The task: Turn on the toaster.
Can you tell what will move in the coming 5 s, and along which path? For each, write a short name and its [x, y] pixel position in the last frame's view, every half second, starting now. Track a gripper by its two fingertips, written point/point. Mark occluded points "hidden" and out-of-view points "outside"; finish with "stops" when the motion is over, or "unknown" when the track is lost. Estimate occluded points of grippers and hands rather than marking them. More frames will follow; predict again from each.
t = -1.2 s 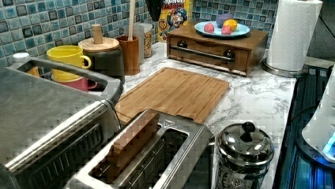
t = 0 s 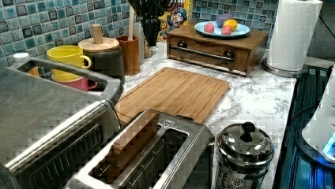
brown wooden block: [133, 145] [133, 145] [133, 145] [133, 145] [133, 145] [133, 145] [133, 150] [132, 159] [131, 161] [129, 163] [128, 163]
black robot gripper: [151, 46]/[153, 44] [156, 57]/[157, 55] [166, 74]/[168, 72] [187, 98]/[188, 96] [194, 112]/[196, 110] [183, 110]/[184, 108] [178, 120]/[180, 118] [175, 133]/[177, 131] [175, 135]/[177, 133] [176, 139]/[178, 137] [176, 140]/[178, 138]

